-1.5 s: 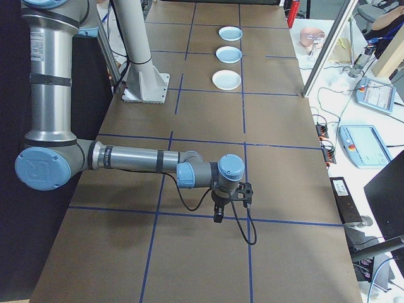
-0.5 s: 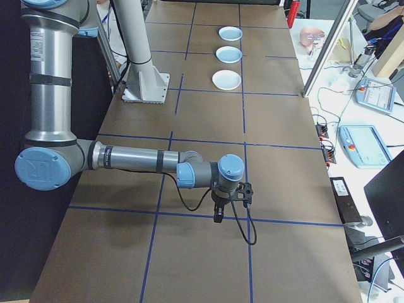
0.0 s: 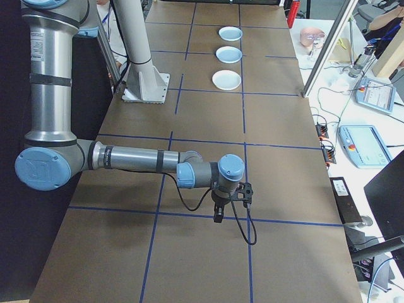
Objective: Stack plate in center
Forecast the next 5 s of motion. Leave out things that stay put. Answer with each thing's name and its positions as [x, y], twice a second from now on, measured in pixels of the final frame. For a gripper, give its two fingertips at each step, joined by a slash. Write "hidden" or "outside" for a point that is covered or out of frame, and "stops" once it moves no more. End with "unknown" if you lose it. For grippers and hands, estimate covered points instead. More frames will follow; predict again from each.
light blue plate: [230, 33] [230, 33] [230, 33] [230, 33] [229, 32] [229, 30] [229, 35] [229, 41] [231, 48] [230, 50] [229, 53]
right gripper: outside outside outside [230, 28]/[230, 26] [229, 27]/[230, 26] [229, 26]/[229, 25] [229, 31]/[229, 29] [230, 36]/[230, 35] [232, 42]/[232, 40] stops

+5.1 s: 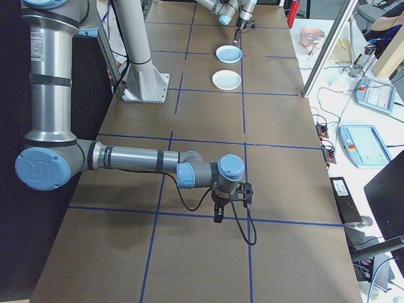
white plate: [227, 80] [227, 80] [227, 80] [227, 80] [229, 78] [235, 74] [236, 67] [234, 58] [232, 50] [229, 48] [229, 50]
right gripper: [235, 44]/[235, 41] [232, 54]/[232, 51] [229, 64]/[229, 61] [225, 71]/[225, 69] [226, 71]/[226, 69] [232, 66]/[232, 64] [234, 59]/[234, 57] [233, 50]/[233, 49] [232, 43]/[232, 41] stops

